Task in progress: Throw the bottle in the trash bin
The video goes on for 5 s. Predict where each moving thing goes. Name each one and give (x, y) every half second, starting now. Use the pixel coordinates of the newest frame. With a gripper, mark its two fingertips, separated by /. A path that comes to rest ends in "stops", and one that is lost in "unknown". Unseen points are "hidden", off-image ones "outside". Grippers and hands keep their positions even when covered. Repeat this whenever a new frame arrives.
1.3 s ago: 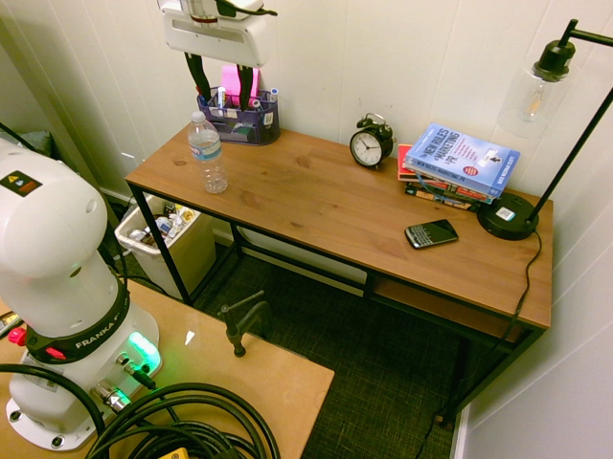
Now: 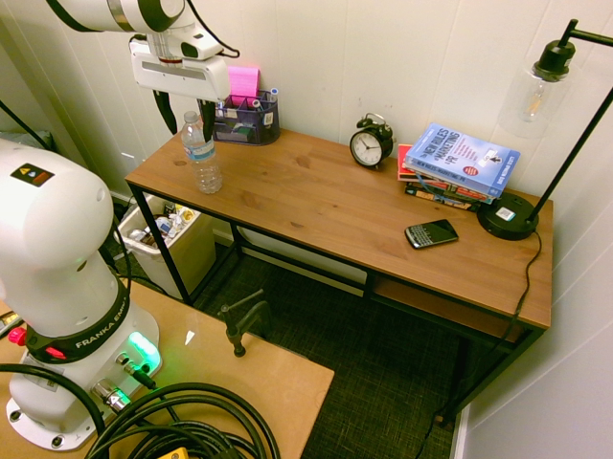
clear plastic water bottle: (201, 155) (200, 155) (198, 153) (192, 147) (166, 111) (148, 98) (140, 111) (132, 123) (125, 132) (146, 173) (165, 212)
robot gripper: (174, 135)/(208, 142) (177, 140)/(209, 146) (181, 139)/(206, 145) (177, 132)/(198, 139) (151, 97)/(172, 102) (132, 86)/(153, 91) (125, 99)/(146, 103) (118, 113)/(138, 115) (112, 122)/(134, 124) (109, 123)/(136, 124) (116, 109)/(147, 109)

